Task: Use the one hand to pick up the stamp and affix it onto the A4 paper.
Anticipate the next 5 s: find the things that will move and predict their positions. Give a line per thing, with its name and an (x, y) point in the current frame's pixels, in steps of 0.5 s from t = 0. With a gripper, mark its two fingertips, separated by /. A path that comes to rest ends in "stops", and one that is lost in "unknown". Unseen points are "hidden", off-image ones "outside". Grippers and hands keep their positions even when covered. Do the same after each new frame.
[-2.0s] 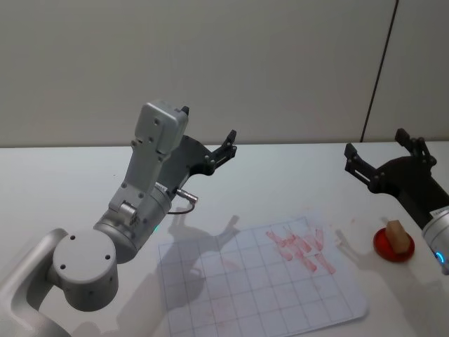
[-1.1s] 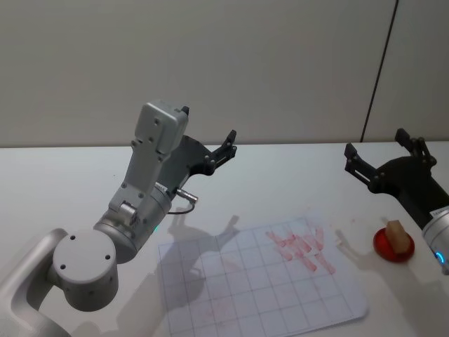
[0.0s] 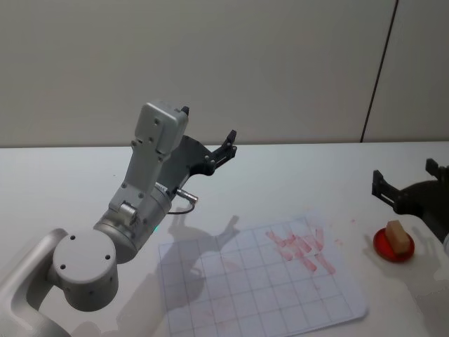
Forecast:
brown rectangular stamp: (397, 237) (397, 237) (397, 237) (397, 237) (396, 238) (397, 239) (401, 240) (395, 225) (379, 192) (339, 195) (313, 226)
robot's right gripper: (376, 177)/(425, 166) (383, 205)/(431, 194) (382, 222)/(428, 211) (378, 234)/(413, 225) (384, 236)/(398, 233) (390, 239)/(400, 236) (394, 241)/(404, 239) (395, 225)/(405, 223) (382, 179)/(393, 176) (331, 194)/(340, 190) (301, 228)/(310, 222)

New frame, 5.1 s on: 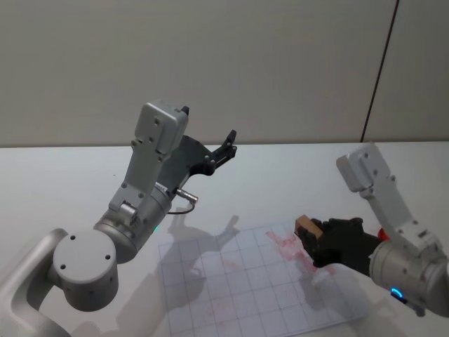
brown rectangular stamp: (309, 232) (315, 252) (311, 262) (303, 267) (302, 269) (298, 261) (302, 220) (335, 192) (381, 202) (404, 219) (407, 230)
robot's right gripper: (302, 234)/(310, 228) (312, 256)/(321, 250) (303, 263)/(311, 257) (297, 271)/(304, 264) (296, 278)/(304, 271) (292, 271)/(299, 264) (289, 220)/(297, 214) (325, 185)/(335, 180) (381, 204)/(391, 199) (400, 222)/(409, 218) (399, 232)/(410, 227)

